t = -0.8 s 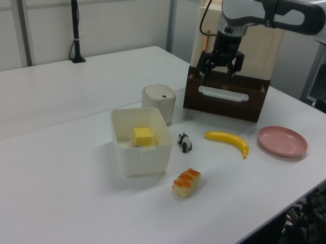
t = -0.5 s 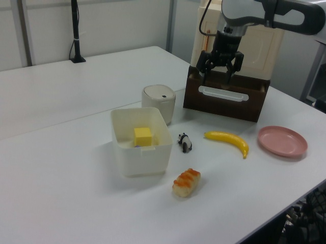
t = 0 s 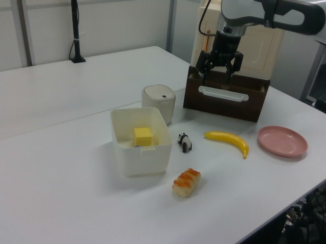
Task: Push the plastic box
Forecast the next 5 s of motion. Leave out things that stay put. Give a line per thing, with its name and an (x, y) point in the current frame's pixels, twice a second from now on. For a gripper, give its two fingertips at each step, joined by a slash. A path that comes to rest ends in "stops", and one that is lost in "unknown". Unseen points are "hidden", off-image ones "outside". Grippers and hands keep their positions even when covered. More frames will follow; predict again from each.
gripper: (225, 82)/(203, 83) (225, 83)/(202, 83) (224, 82)/(202, 83) (222, 83)/(202, 86) (219, 87)/(210, 96) (206, 94)/(206, 107) (188, 108)/(194, 122) (183, 113)/(189, 127) (183, 114)/(189, 128) (181, 117)/(186, 131) (173, 119)/(176, 134)

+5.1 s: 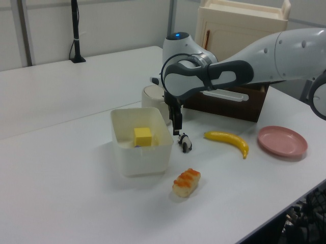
translucent white plastic box: (141, 141) (136, 141) (124, 141) (117, 142) stops
gripper: (172, 119)/(176, 134) (164, 118)/(165, 134) (152, 117)/(153, 134) (145, 117)/(146, 135) (146, 115)/(146, 132) (164, 100)/(159, 116) (189, 95)/(176, 107) (214, 85)/(196, 92) (222, 81)/(201, 86) (224, 81)/(202, 82) (225, 87)/(204, 90)

